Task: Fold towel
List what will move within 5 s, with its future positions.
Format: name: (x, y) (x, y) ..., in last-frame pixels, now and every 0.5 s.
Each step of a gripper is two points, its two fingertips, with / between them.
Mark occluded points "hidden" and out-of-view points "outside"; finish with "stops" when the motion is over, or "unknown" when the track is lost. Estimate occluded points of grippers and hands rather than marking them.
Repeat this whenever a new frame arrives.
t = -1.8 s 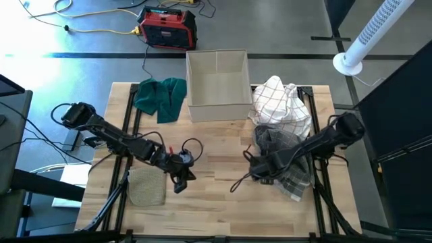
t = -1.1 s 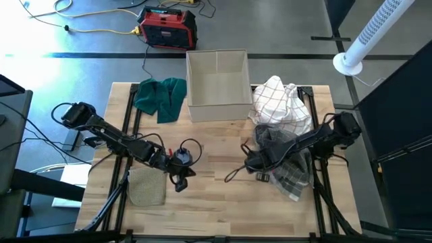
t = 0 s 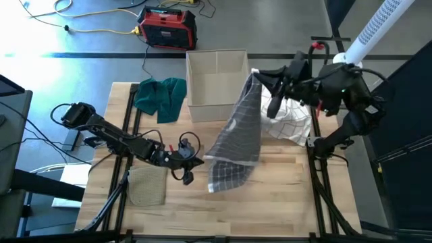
grey checked towel: (238, 138) (236, 140) (236, 143) (236, 143) (236, 143) (234, 145) (224, 153) (223, 165) (221, 178) (223, 180) (224, 181)
left gripper: (204, 163)/(203, 161) (205, 166)/(203, 159) (212, 153)/(207, 144) (213, 143)/(211, 136) (219, 148)/(215, 141) (215, 155)/(213, 153) (192, 173)/(191, 170) (189, 178)/(188, 175) (187, 184)/(186, 181) (192, 181)/(190, 179) (194, 180)/(193, 178)
right gripper: (253, 75)/(254, 72) (248, 85)/(249, 82) (243, 92)/(244, 90) (242, 93)/(242, 90) (243, 94)/(243, 91) (249, 98)/(249, 95) (268, 115)/(268, 113) (266, 146)/(266, 143) (264, 177)/(264, 173) (264, 188)/(269, 181) (265, 195)/(271, 187)

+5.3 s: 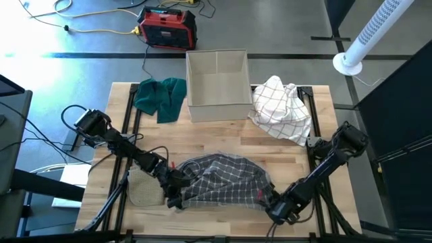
grey checked towel: (224, 181) (222, 172) (221, 159) (221, 144) (217, 132) (246, 159) (241, 160) (235, 161) (232, 163) (235, 165) (236, 171)
left gripper: (194, 180)/(193, 178) (194, 174)/(193, 171) (183, 159)/(182, 156) (160, 132)/(159, 129) (132, 99)/(131, 97) (145, 146)/(144, 143) (147, 133)/(147, 130) (150, 120)/(149, 117) (158, 115)/(157, 112) (174, 124)/(172, 121) (181, 144)/(180, 141)
right gripper: (266, 194)/(271, 188) (277, 162)/(278, 158) (284, 137)/(284, 133) (300, 114)/(300, 111) (321, 96)/(321, 92) (354, 175)/(354, 171) (341, 157)/(342, 154) (328, 139)/(329, 136) (311, 123)/(313, 119) (292, 115)/(294, 113) (290, 135)/(292, 132)

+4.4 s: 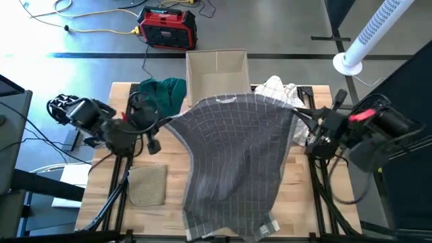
grey checked towel: (234, 164) (236, 170) (237, 175) (239, 181) (240, 183) (241, 185) (239, 187) (234, 189) (229, 190) (226, 189) (223, 189)
left gripper: (172, 120)/(171, 117) (180, 140)/(178, 137) (187, 159)/(186, 157) (194, 179)/(194, 176) (199, 194)/(198, 191) (203, 209)/(203, 205) (204, 209)/(202, 205) (201, 198)/(198, 193) (198, 188)/(194, 182) (193, 176)/(189, 171) (188, 164)/(183, 159)
right gripper: (293, 111)/(295, 109) (291, 131)/(292, 128) (288, 151)/(290, 148) (286, 171)/(287, 168) (284, 184)/(285, 181) (282, 197)/(284, 193) (279, 195)/(281, 191) (274, 183)/(277, 178) (270, 171)/(273, 165) (269, 166)/(272, 160) (267, 160)/(270, 154)

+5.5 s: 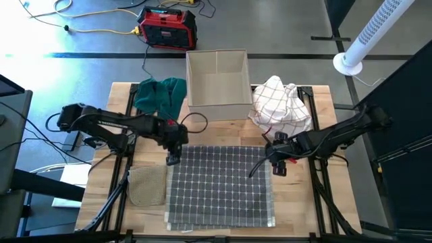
grey checked towel: (220, 188) (220, 188) (220, 188) (218, 186) (219, 184) (221, 178) (226, 164) (228, 163) (229, 165) stops
left gripper: (183, 153)/(178, 148) (180, 153)/(175, 149) (177, 151)/(175, 150) (177, 150)/(175, 148) (178, 148)/(175, 147) (179, 145)/(177, 143) (184, 134)/(182, 132) (184, 146)/(182, 144) (182, 164)/(180, 161) (182, 177)/(179, 174) (186, 170)/(182, 165)
right gripper: (266, 155)/(269, 148) (263, 152)/(267, 146) (263, 151)/(265, 148) (262, 150)/(264, 148) (261, 149)/(263, 146) (262, 145)/(264, 143) (269, 138)/(271, 136) (273, 146)/(275, 143) (275, 161)/(277, 159) (276, 172)/(278, 169) (271, 167)/(275, 160)

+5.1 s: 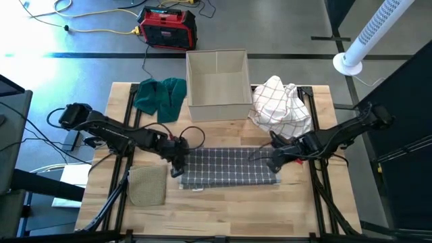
grey checked towel: (229, 167) (229, 167) (229, 167) (236, 166) (242, 164) (238, 163) (231, 162) (224, 161) stops
left gripper: (187, 168)/(182, 163) (184, 167)/(179, 163) (180, 170)/(177, 164) (183, 167)/(184, 158) (191, 165)/(192, 155) (194, 164)/(195, 155) (196, 164)/(197, 155) (197, 164)/(198, 155) (200, 163)/(200, 155) stops
right gripper: (270, 165)/(275, 158) (268, 166)/(271, 158) (261, 166)/(264, 160) (265, 164)/(267, 161) (271, 157)/(272, 155) (254, 156)/(255, 154) (232, 157)/(232, 154) (209, 157)/(210, 154) (214, 154)/(215, 151) (225, 150)/(227, 146) (235, 148)/(236, 144)

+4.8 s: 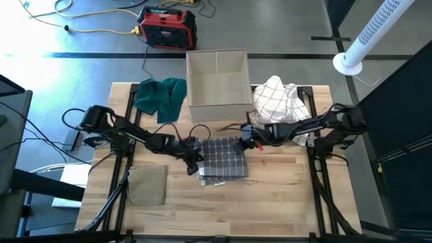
grey checked towel: (223, 161) (221, 162) (220, 162) (219, 164) (219, 164) (219, 164) (218, 166) (197, 173) (174, 179) (154, 183) (144, 186)
left gripper: (204, 160)/(203, 156) (201, 163)/(200, 159) (198, 153)/(197, 148) (200, 152)/(198, 148) (207, 147)/(205, 139) (209, 154)/(204, 147) (204, 158)/(202, 154) (190, 160)/(188, 157) (174, 165)/(171, 163) (155, 170)/(152, 168) (150, 177)/(147, 175)
right gripper: (232, 148)/(234, 143) (238, 148)/(240, 144) (232, 145)/(233, 142) (233, 143)/(234, 139) (240, 159)/(243, 155) (245, 160)/(251, 156) (246, 156)/(252, 153) (245, 151)/(252, 148) (245, 147)/(252, 144) stops

